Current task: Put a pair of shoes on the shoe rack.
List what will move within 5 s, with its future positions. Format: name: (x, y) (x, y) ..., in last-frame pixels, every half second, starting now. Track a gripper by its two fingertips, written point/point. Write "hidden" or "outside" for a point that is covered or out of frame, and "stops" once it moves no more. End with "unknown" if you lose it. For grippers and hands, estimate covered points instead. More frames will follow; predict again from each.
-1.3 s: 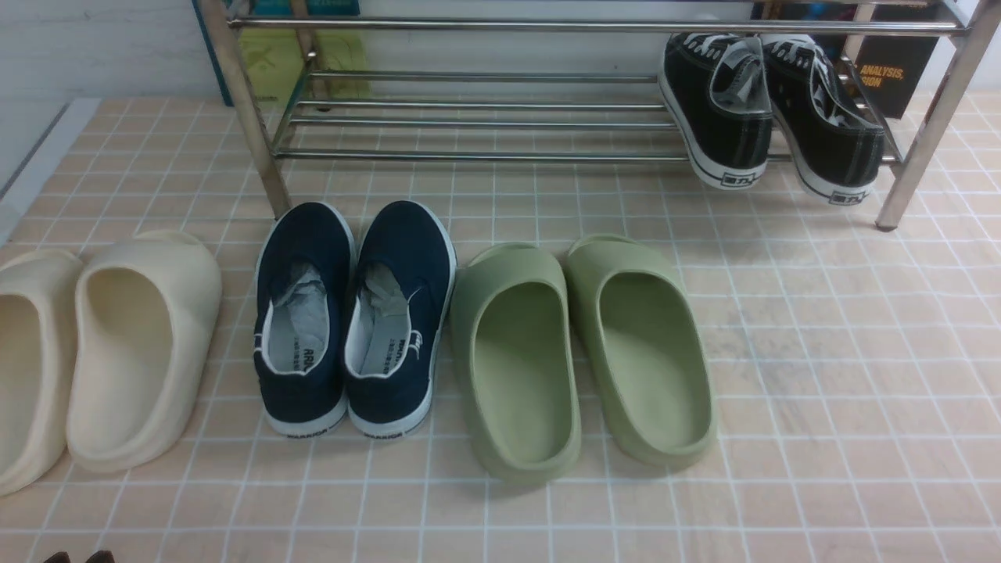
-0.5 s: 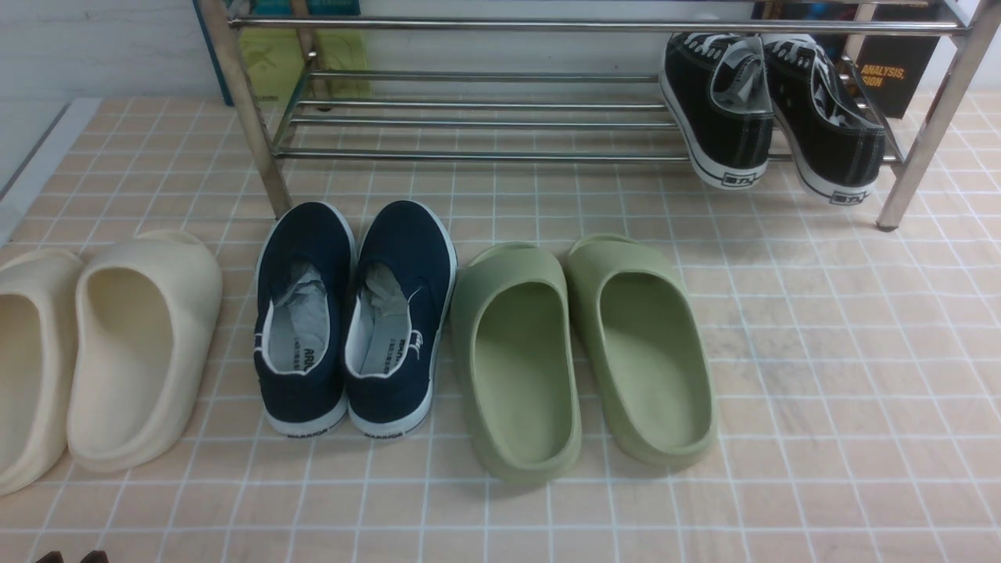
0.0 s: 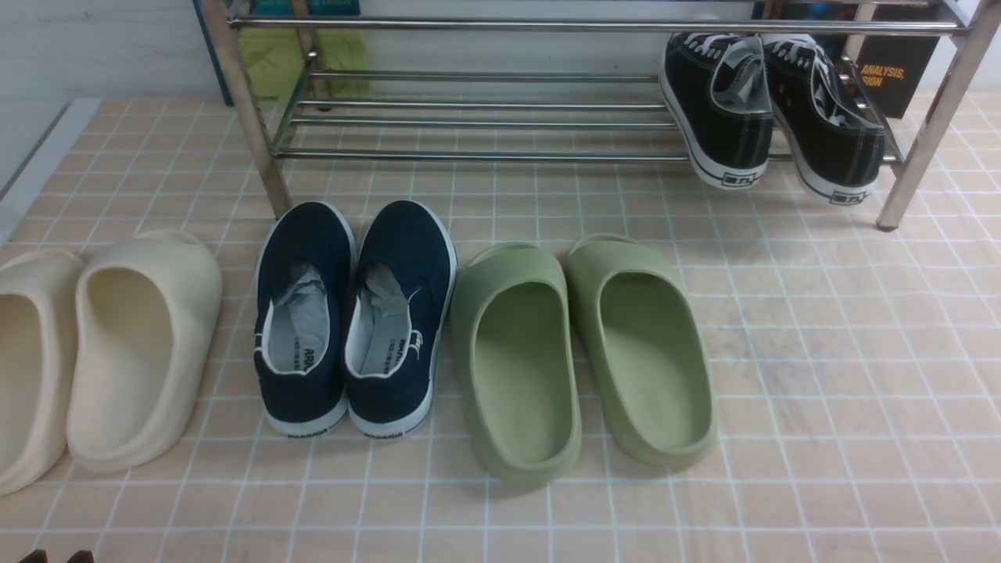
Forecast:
navy slip-on shoe: (305, 317) (305, 317) (305, 317) (305, 317) (291, 316) (257, 305) (251, 322) (253, 327) (312, 242) (389, 153) (407, 94)
robot's left gripper: (57, 542)/(100, 545) outside/(21, 413) outside (150, 244)/(152, 244) (258, 304)/(299, 309) (241, 267)/(247, 267) (246, 312)/(256, 311) (240, 323)/(265, 323) (276, 225)/(281, 225) (371, 134)/(374, 133) (398, 87)/(402, 86)

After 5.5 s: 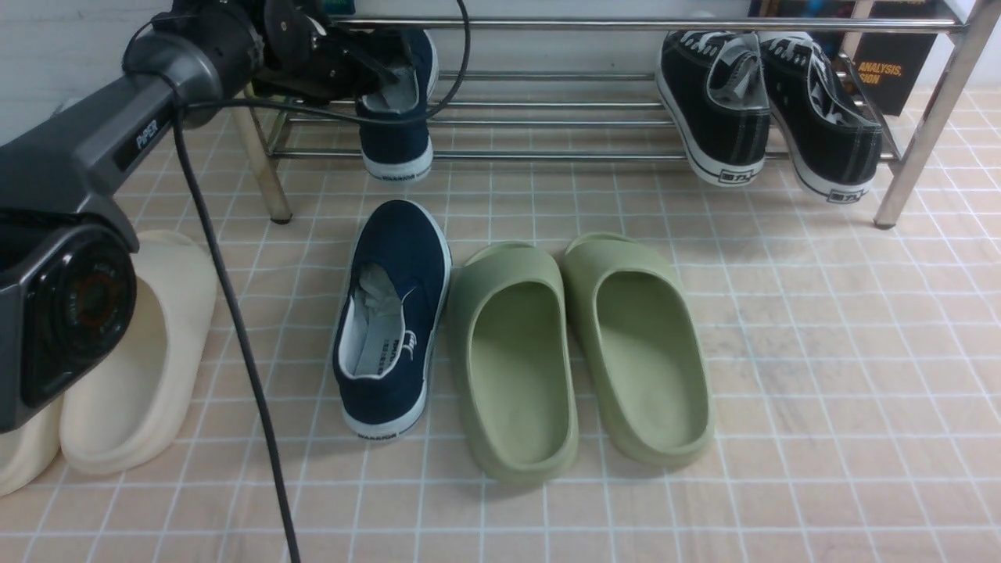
navy slip-on shoe: (394, 319) (394, 319) (394, 319) (414, 285) (434, 251) (464, 198) (504, 112) (507, 88) (498, 110) stops
robot's left gripper: (386, 63)/(412, 56) (324, 32)/(363, 31) (359, 204)/(398, 210) (376, 340)/(396, 343) (332, 251)/(336, 251) (440, 213)/(443, 212) (502, 131)/(505, 130) (511, 94)/(514, 93) (491, 91)/(517, 84) (496, 81)/(511, 79) (569, 127)/(569, 127)

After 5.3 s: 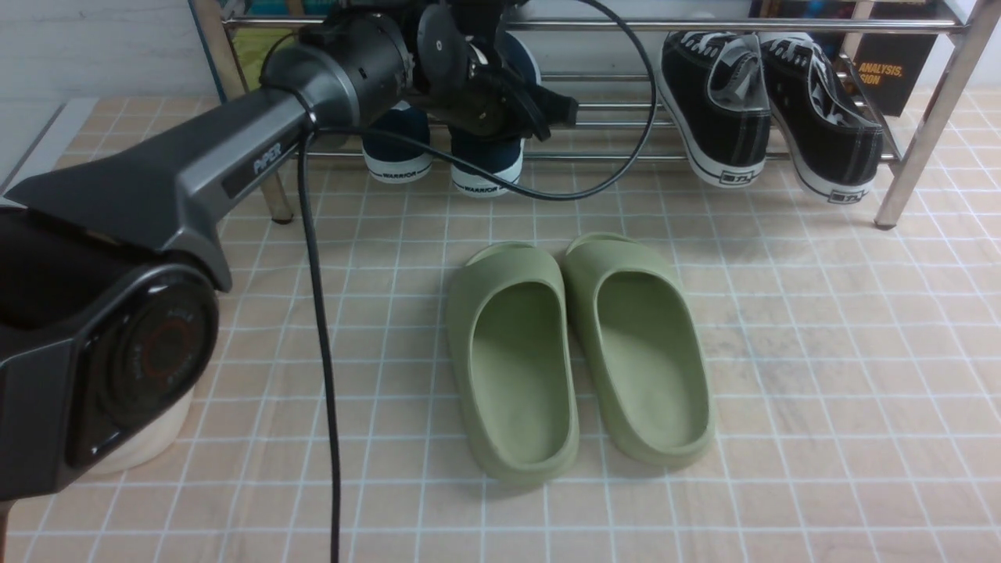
robot's left gripper: (561, 107)/(561, 107) (550, 128)/(550, 128) (542, 170)/(543, 170) (542, 172)/(544, 172) (498, 157)/(500, 157) (492, 131)/(494, 131) (478, 132)/(480, 132) outside (140, 135)/(144, 136) (178, 463)/(182, 465) (126, 495)/(132, 497)

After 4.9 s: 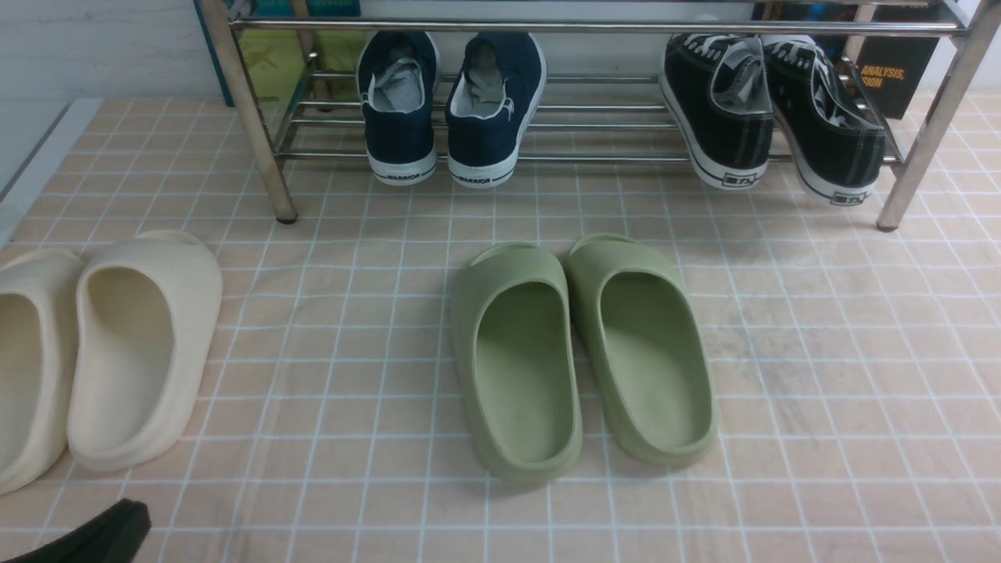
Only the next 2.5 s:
robot's left gripper: (165, 497)/(170, 499) (111, 544)/(118, 546) (105, 544)/(112, 545) (106, 544)/(115, 546) (105, 544)/(116, 547) (94, 543)/(94, 543)

